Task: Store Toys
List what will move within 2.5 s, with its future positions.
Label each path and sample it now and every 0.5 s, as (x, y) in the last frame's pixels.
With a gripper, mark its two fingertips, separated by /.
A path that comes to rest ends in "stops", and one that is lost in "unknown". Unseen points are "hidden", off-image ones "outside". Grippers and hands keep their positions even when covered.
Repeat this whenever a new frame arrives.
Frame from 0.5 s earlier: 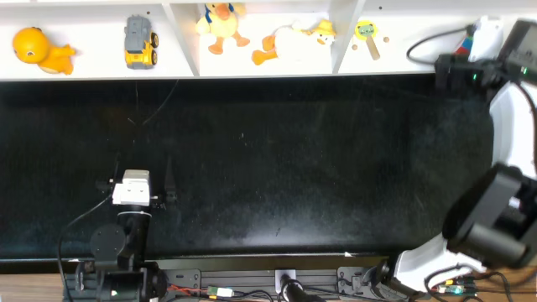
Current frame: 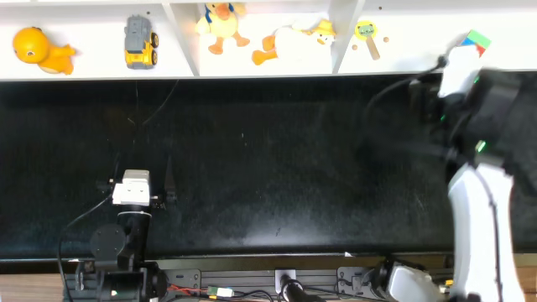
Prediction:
robot's right gripper: (407, 87)/(456, 78) (368, 122)/(415, 118) (377, 143)/(424, 147) (380, 147)/(426, 152) (380, 147)/(426, 152) (367, 150)/(413, 149)

